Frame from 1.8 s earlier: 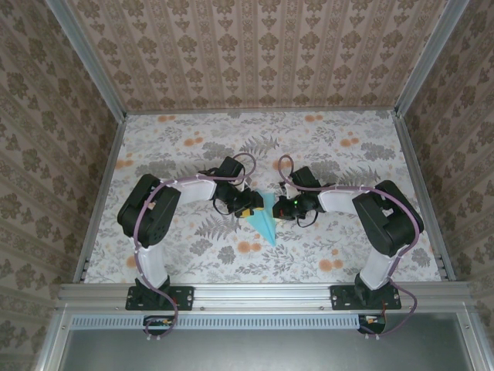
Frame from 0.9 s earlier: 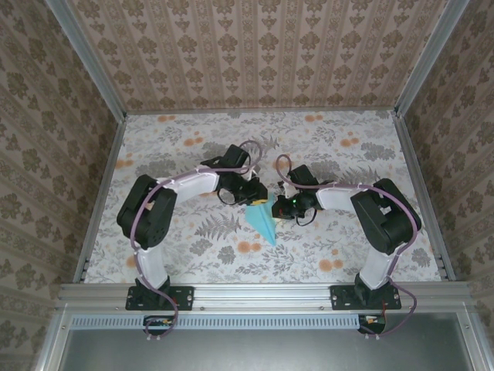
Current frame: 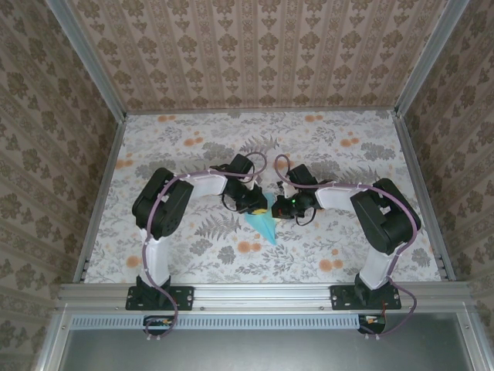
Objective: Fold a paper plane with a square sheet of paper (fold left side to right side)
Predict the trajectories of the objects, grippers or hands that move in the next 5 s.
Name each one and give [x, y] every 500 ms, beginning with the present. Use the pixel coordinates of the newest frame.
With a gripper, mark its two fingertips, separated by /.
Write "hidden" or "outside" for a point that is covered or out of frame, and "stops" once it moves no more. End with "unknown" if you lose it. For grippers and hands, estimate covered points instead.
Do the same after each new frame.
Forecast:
robot's right gripper: [273, 216]/[273, 216] [271, 214]/[276, 215] [269, 219]/[272, 219] [263, 235]/[267, 235] [265, 236]/[268, 237] [266, 239]/[270, 240] [269, 244]/[273, 245] [277, 252]/[278, 252] [272, 234]/[272, 234] stops

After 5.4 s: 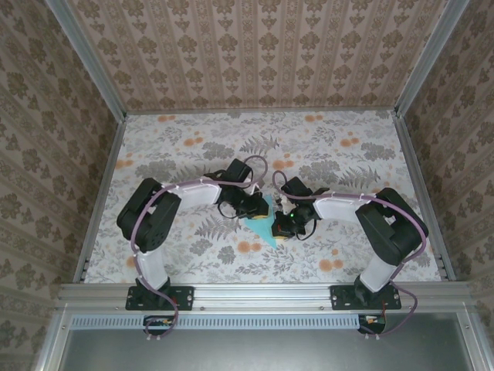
robot's left gripper: [266, 216]/[268, 215] [266, 218]/[267, 218] [263, 216]/[264, 216] [256, 205]/[257, 204] [247, 196]/[248, 195] [254, 193]/[256, 193] [258, 206]/[260, 206] stops
robot's right gripper: [275, 236]/[275, 236] [276, 236]/[276, 236] [276, 236]/[276, 236] [276, 236]/[276, 236] [276, 236]/[276, 236] [276, 236]/[276, 236] [276, 236]/[276, 236] [277, 229]/[277, 229] [264, 220]/[264, 220] [262, 221]/[262, 221] [270, 230]/[270, 230]

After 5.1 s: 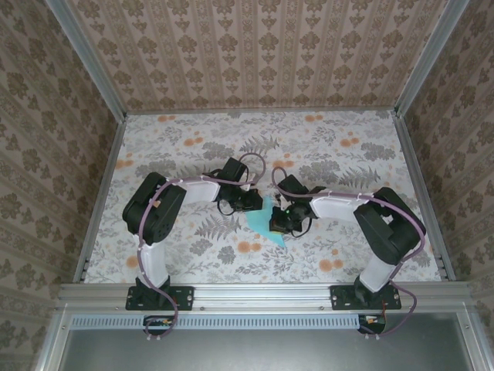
light blue folded paper: [263, 219] [264, 219] [264, 220] [264, 220] [264, 220] [265, 219] [267, 219] [270, 219] [271, 218] [271, 217] [266, 187]
robot's left gripper: [259, 208]/[261, 208] [259, 209]/[261, 209] [258, 202]/[263, 201] [248, 201]/[255, 199] [247, 207]/[256, 203] [248, 212]/[258, 208] [254, 209]/[264, 205] [256, 206]/[267, 202] [261, 204]/[270, 200] [266, 200]/[268, 199] [263, 172]/[264, 172]
robot's right gripper: [272, 231]/[272, 231] [278, 239]/[278, 239] [281, 235]/[283, 236] [276, 205]/[288, 207] [268, 208]/[276, 208] [272, 209]/[273, 209] [275, 208]/[276, 208] [279, 207]/[280, 208] [279, 206]/[279, 206] [278, 206]/[285, 208] [287, 190]/[303, 197]

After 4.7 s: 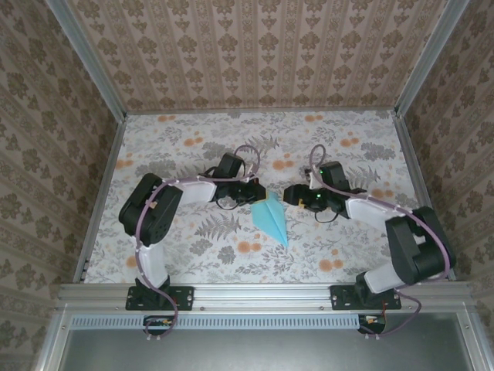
light blue folded paper: [271, 217] [262, 167] [266, 166] [267, 170] [266, 175] [266, 178] [272, 178] [280, 180] [278, 190] [274, 201] [273, 209]
robot's left gripper: [267, 198]/[267, 198] [259, 153]/[259, 153] [261, 149]/[261, 149] [261, 153]/[261, 153] [258, 159]/[258, 159] [255, 162]/[258, 160] [224, 157]/[235, 152] [191, 161]/[207, 154] [181, 165]/[199, 157] [181, 167]/[199, 158] [193, 176]/[209, 167]
robot's right gripper: [283, 197]/[295, 202] [284, 194]/[296, 202] [271, 197]/[278, 206] [268, 182]/[271, 188] [272, 178]/[273, 181] [273, 182]/[274, 183] [278, 183]/[278, 183] [284, 179]/[285, 179] [281, 189]/[282, 188] [273, 208]/[275, 205] [267, 222]/[277, 213]

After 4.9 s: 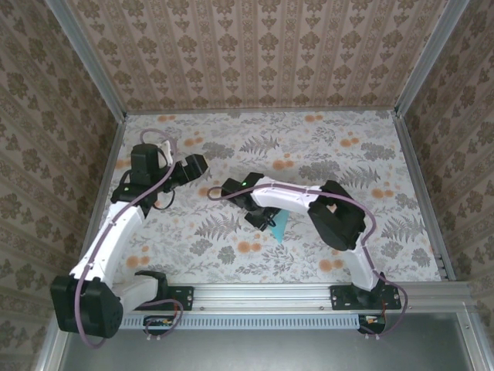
robot's left gripper: [188, 171]/[205, 163] [219, 190]/[232, 181] [248, 197]/[259, 191] [260, 195]/[261, 195] [258, 199]/[258, 199] [259, 199]/[259, 199] [258, 200]/[258, 200] [253, 202]/[260, 201] [250, 196]/[263, 203] [259, 219]/[274, 230] [260, 222]/[274, 232]
robot's right gripper: [267, 223]/[275, 213] [279, 206]/[297, 201] [291, 195]/[315, 199] [292, 191]/[313, 196] [279, 197]/[291, 200] [272, 196]/[280, 198] [273, 196]/[278, 198] [280, 198]/[280, 198] [285, 196]/[285, 196] [281, 193]/[281, 193] [279, 193]/[279, 193]

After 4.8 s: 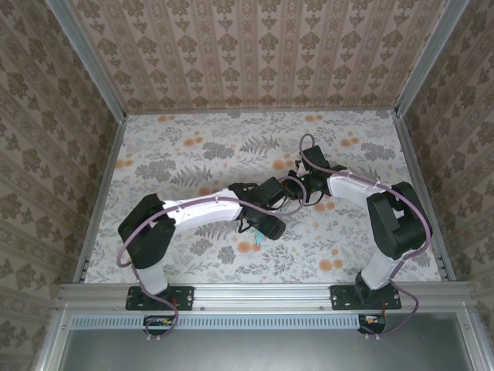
light blue folded paper: [270, 210] [270, 210] [270, 210] [270, 210] [272, 207] [276, 201] [277, 198] stops
robot's left gripper: [261, 220]/[276, 232] [260, 226]/[270, 233] [265, 229]/[268, 232] [266, 230]/[268, 231] [269, 224]/[269, 224] [274, 213]/[274, 213] [274, 213]/[274, 213] [274, 212]/[274, 212] [276, 210]/[276, 210] [275, 210]/[276, 210] [270, 211]/[273, 208]
robot's right gripper: [279, 192]/[279, 192] [279, 193]/[279, 193] [280, 194]/[280, 194] [286, 185]/[295, 190] [300, 193]/[315, 200] [294, 201]/[308, 208] [283, 205]/[296, 211] [279, 200]/[289, 206] [277, 197]/[285, 203] stops

